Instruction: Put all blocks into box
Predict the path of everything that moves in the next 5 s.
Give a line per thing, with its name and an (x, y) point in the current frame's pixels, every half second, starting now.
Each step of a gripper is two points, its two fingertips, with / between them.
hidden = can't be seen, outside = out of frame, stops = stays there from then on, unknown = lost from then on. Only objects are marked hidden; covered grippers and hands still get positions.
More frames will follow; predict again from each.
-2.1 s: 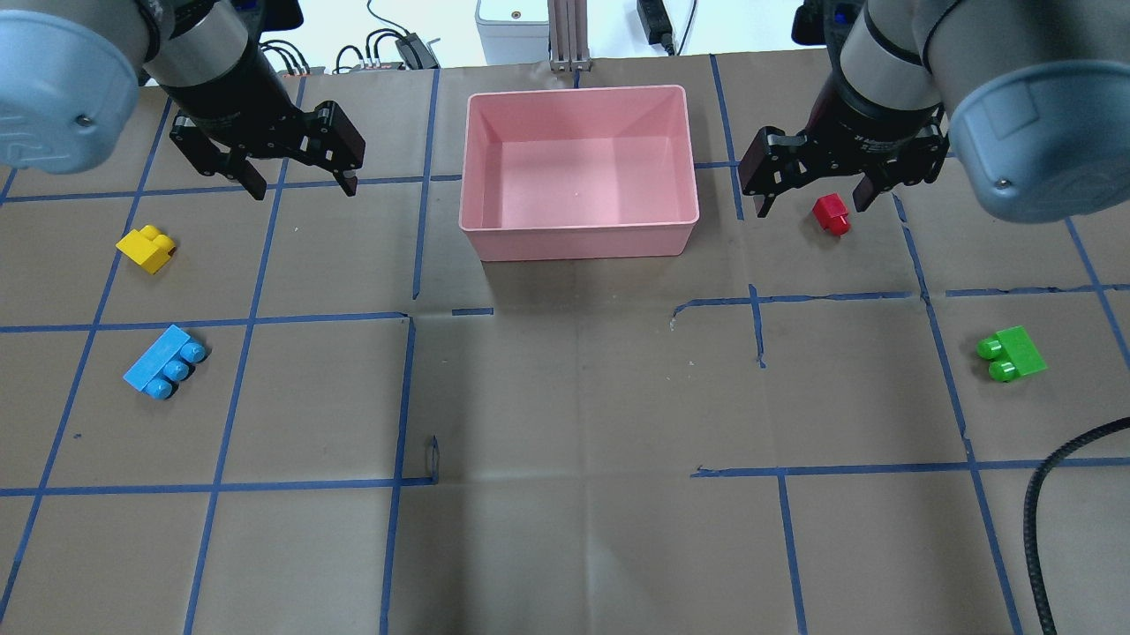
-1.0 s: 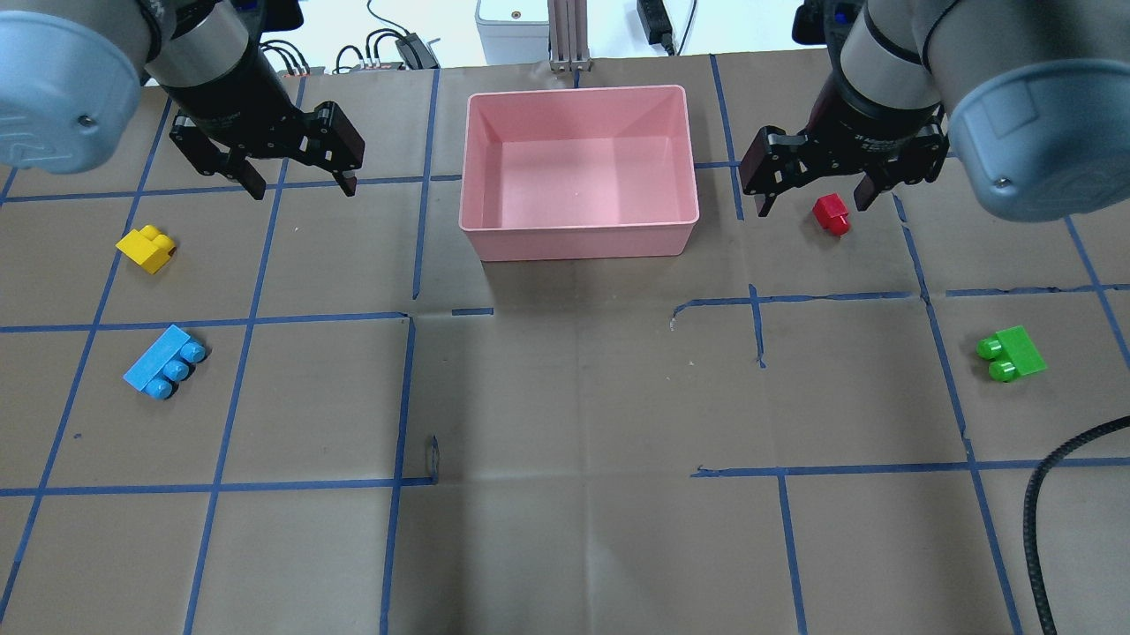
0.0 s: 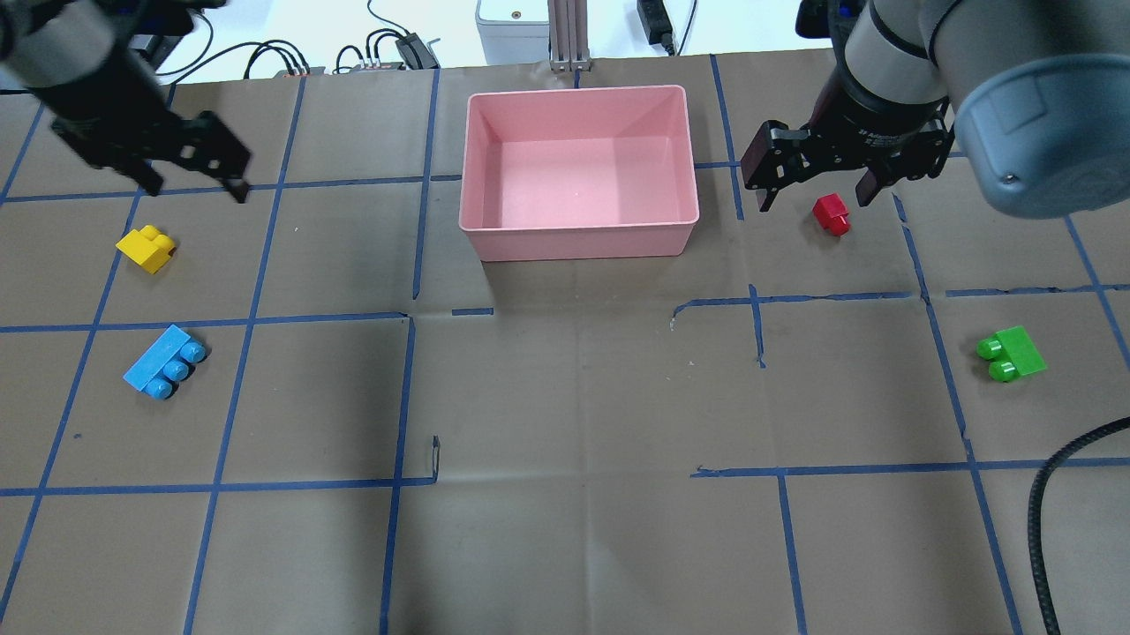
green block: (1010, 355) (1010, 355) (1010, 355) (1010, 355) (1010, 355) (1010, 355) (1010, 355) (1011, 354) (1020, 348) (1051, 333) (1094, 279)
blue block: (164, 362) (164, 362) (164, 362) (164, 362) (164, 362) (163, 362) (159, 367) (158, 370) (152, 367) (151, 370) (140, 362)
robot's left gripper: (153, 193)/(233, 198) (18, 221)/(89, 232) (4, 248)/(56, 273) (63, 292)/(105, 317) (117, 315)/(159, 343) (148, 321)/(185, 351) (158, 334)/(193, 364) (161, 343)/(195, 374) (162, 349)/(193, 377) (163, 352)/(187, 374) (152, 344)/(176, 365)
robot's right gripper: (764, 204)/(854, 200) (786, 203)/(874, 197) (920, 218)/(1002, 206) (951, 271)/(1020, 264) (963, 325)/(1026, 311) (979, 345)/(1038, 328) (983, 365)/(1043, 349) (980, 375)/(1035, 361) (992, 376)/(1031, 366) (1027, 355)/(1037, 352) (1069, 301)/(1080, 298)

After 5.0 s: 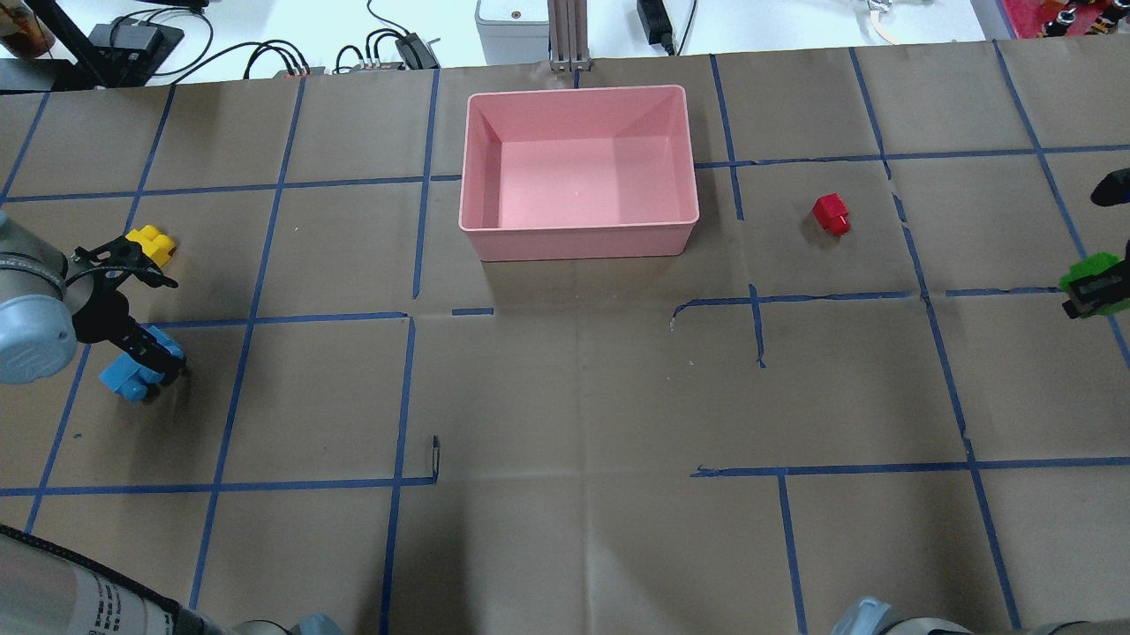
green block: (1095, 284) (1072, 174) (748, 95) (607, 88) (515, 200) (505, 215) stops
blue block: (141, 363) (107, 329) (103, 223) (156, 194) (278, 135) (417, 97) (521, 125) (537, 180) (528, 190) stops
robot's left gripper: (153, 345)/(177, 366) (109, 291)/(140, 308) (109, 205)/(151, 212) (177, 179)/(222, 173) (266, 128)/(308, 118) (399, 88)/(439, 72) (504, 122)/(542, 108) (507, 127)/(561, 109) (427, 74)/(492, 56) (260, 65)/(331, 56) (120, 101)/(186, 95)
robot's right gripper: (1068, 306)/(1079, 303) (1000, 180)/(1010, 176) (736, 132)/(742, 126) (578, 128)/(584, 120) (559, 141)/(584, 109) (639, 128)/(673, 88) (791, 155)/(842, 131) (838, 185)/(900, 168) (827, 197)/(886, 181) (815, 225)/(871, 210) (815, 227)/(862, 215)

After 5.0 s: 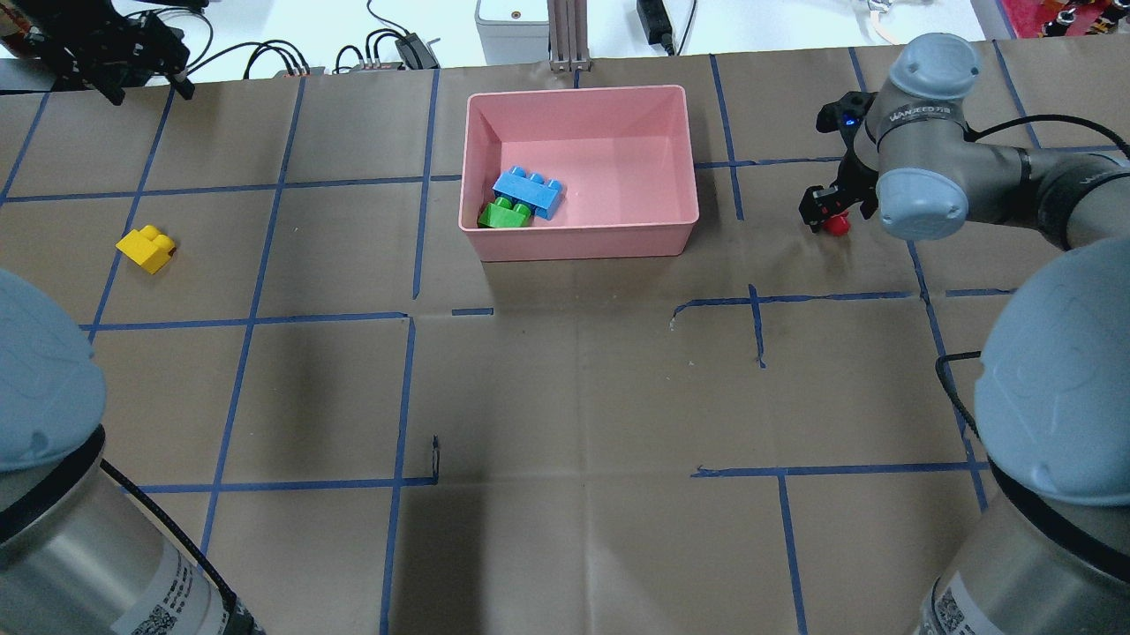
red block: (832, 213) (834, 214) (837, 215) (843, 175) (762, 160) (673, 148) (583, 136) (595, 159) stops
yellow block: (147, 249) (147, 249) (147, 249) (147, 249) (147, 249) (147, 249) (147, 249) (143, 250) (135, 238) (100, 183) (207, 140)
robot's left gripper: (125, 99)/(190, 93) (51, 138)/(115, 124) (23, 187)/(82, 150) (49, 227)/(99, 182) (90, 254)/(133, 210) (115, 270)/(155, 227) (122, 272)/(160, 231) (131, 265)/(156, 237) (127, 254)/(151, 227) (91, 200)/(125, 172) (201, 145)/(242, 124)
robot's right gripper: (815, 227)/(862, 215) (815, 223)/(861, 212) (826, 224)/(847, 219) (831, 188)/(853, 183) (721, 150)/(742, 145) (603, 138)/(623, 130) (550, 143)/(575, 135) (573, 158)/(630, 140) (616, 163)/(683, 146) (644, 169)/(720, 157) (721, 191)/(809, 187)

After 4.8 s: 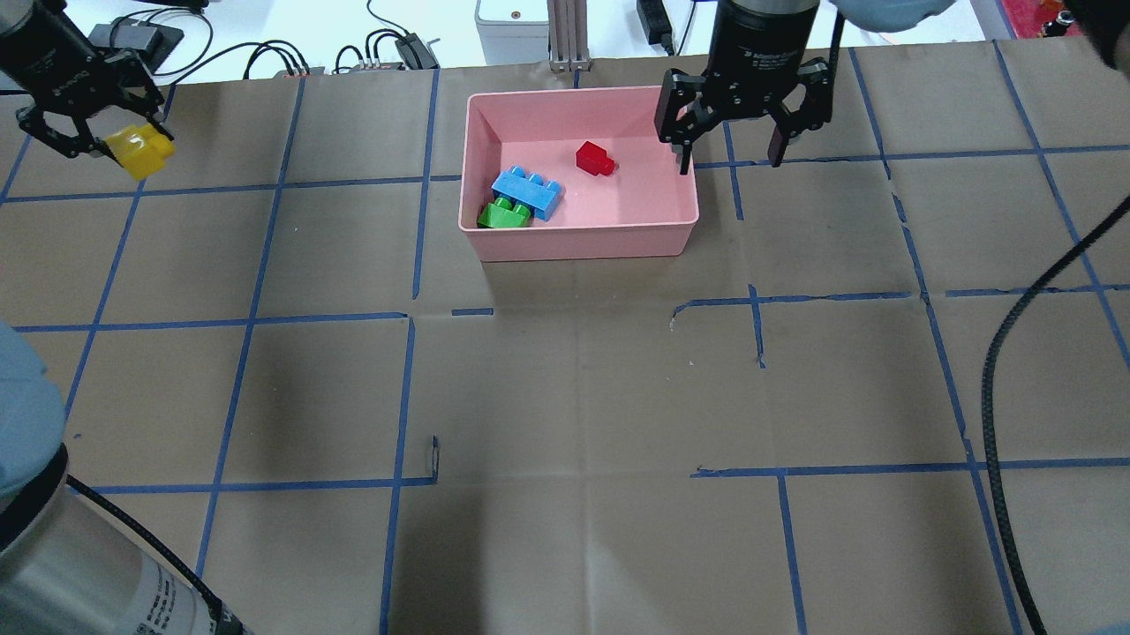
yellow block: (141, 148) (310, 128) (443, 122) (508, 142) (535, 145) stops
robot's left gripper: (139, 161)/(179, 137) (305, 131)/(348, 116) (442, 121)/(482, 111) (496, 145)/(532, 137) (496, 140)/(545, 130) (465, 88)/(529, 75) (373, 85)/(443, 74) (288, 155)/(365, 149) (260, 175)/(344, 172) (252, 195)/(337, 192) (255, 197)/(340, 195)
robot's right gripper: (690, 173)/(775, 167) (751, 230)/(845, 228) (772, 260)/(865, 263) (771, 261)/(863, 265) (769, 261)/(860, 265) (764, 255)/(854, 259) stops

